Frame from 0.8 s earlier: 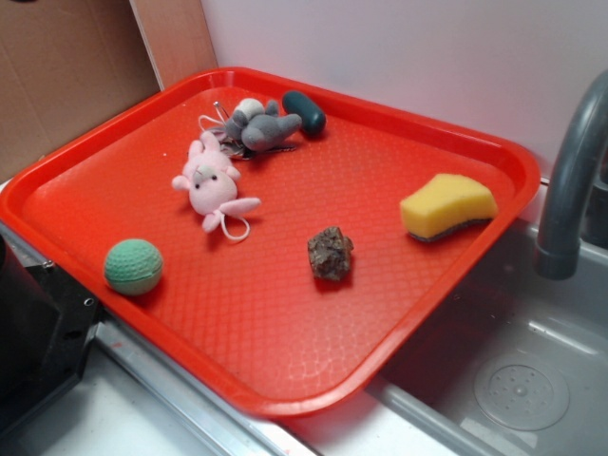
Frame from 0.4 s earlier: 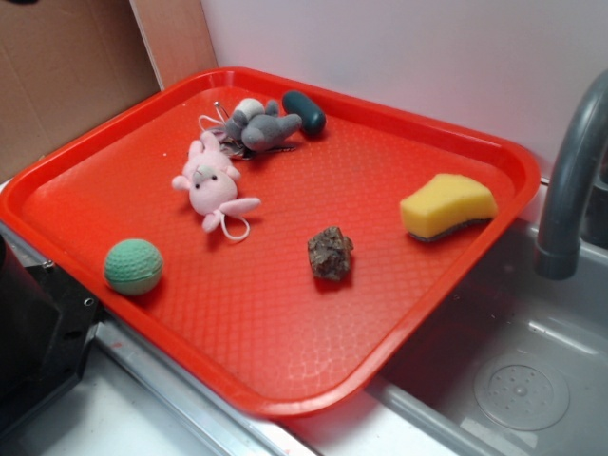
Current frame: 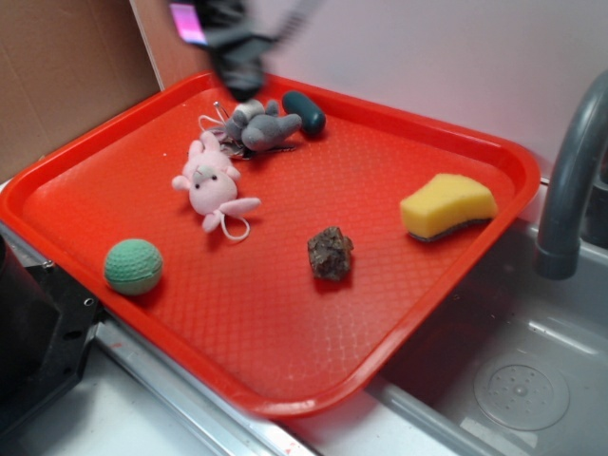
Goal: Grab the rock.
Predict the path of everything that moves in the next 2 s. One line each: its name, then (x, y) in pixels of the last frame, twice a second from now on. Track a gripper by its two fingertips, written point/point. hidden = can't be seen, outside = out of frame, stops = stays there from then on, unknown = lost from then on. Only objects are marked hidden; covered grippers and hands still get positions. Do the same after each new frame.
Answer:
robot's right gripper: (210, 70)/(243, 107) (269, 91)/(295, 135) (321, 157)/(337, 211) (368, 222)/(382, 286) (338, 257)/(355, 321)

